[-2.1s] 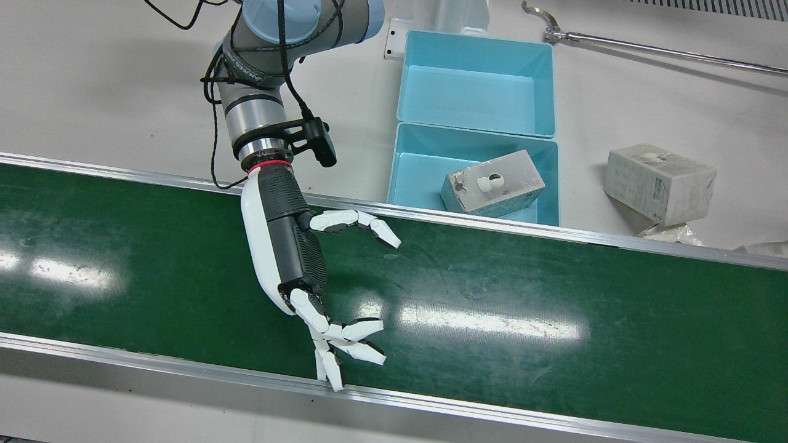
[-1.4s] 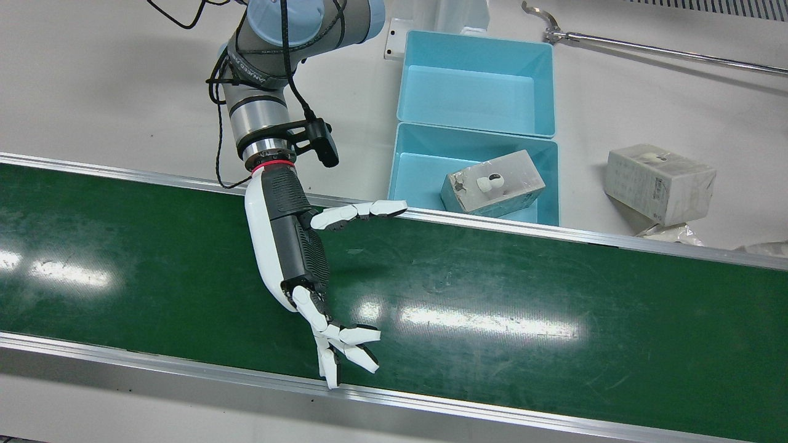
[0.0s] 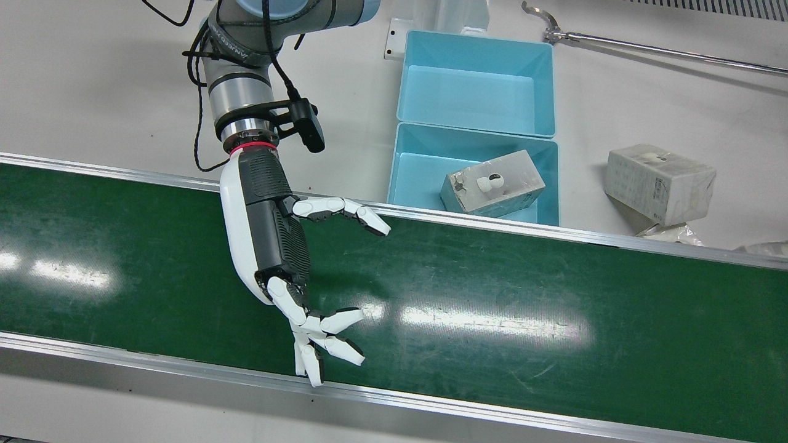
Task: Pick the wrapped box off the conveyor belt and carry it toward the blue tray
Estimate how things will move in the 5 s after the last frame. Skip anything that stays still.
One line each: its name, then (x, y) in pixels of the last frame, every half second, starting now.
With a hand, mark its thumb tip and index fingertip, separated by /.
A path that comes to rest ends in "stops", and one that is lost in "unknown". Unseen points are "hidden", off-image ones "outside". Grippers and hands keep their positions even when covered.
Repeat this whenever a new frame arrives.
large plastic-wrapped white box: hidden hidden hidden hidden (771, 359) (757, 353) (740, 347) (721, 342) (699, 337) (677, 333) (657, 330)
white five-fingered robot hand: (388, 231)/(362, 314) (397, 204)/(376, 333) (403, 197)/(384, 340) (409, 204)/(388, 338) (411, 208)/(388, 337) (407, 208)/(383, 337) (403, 208)/(380, 336) (400, 209)/(376, 338) (397, 211)/(371, 342) (395, 214)/(365, 346) (394, 214)/(365, 346)

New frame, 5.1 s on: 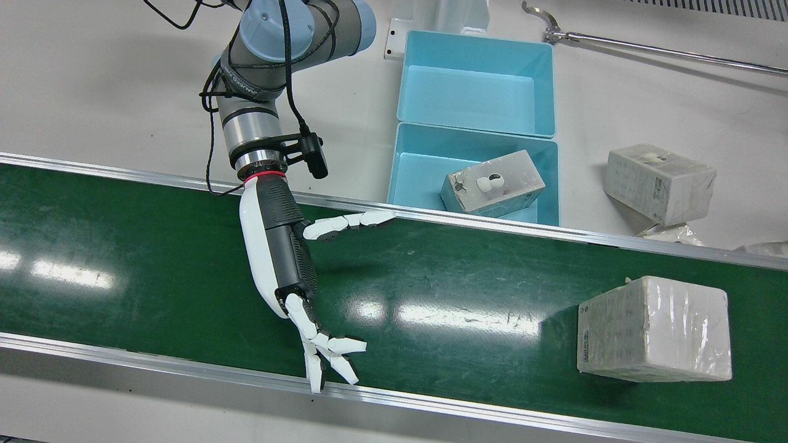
large plastic-wrapped white box: (654, 330) (620, 325) (586, 320) (553, 315) (521, 311) (489, 306) (456, 302) (423, 297) (396, 289) (374, 278) (367, 255)
white five-fingered robot hand: (394, 214)/(366, 346) (390, 218)/(361, 347) (387, 221)/(357, 348) (384, 224)/(353, 349) (382, 225)/(352, 349) (381, 226)/(350, 350) (381, 228)/(349, 351) (381, 229)/(348, 353) (375, 229)/(349, 344) (366, 228)/(353, 329) (368, 215)/(366, 301)

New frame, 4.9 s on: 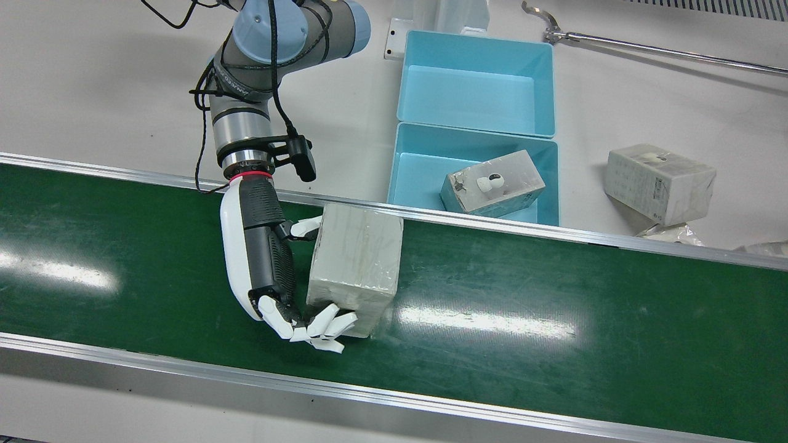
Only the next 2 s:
large plastic-wrapped white box: (356, 269) (413, 197) (470, 125) (502, 105) (517, 120)
white five-fingered robot hand: (358, 228)/(356, 317) (407, 162)/(405, 235) (455, 96)/(453, 152) (486, 72)/(488, 122) (505, 76)/(512, 126)

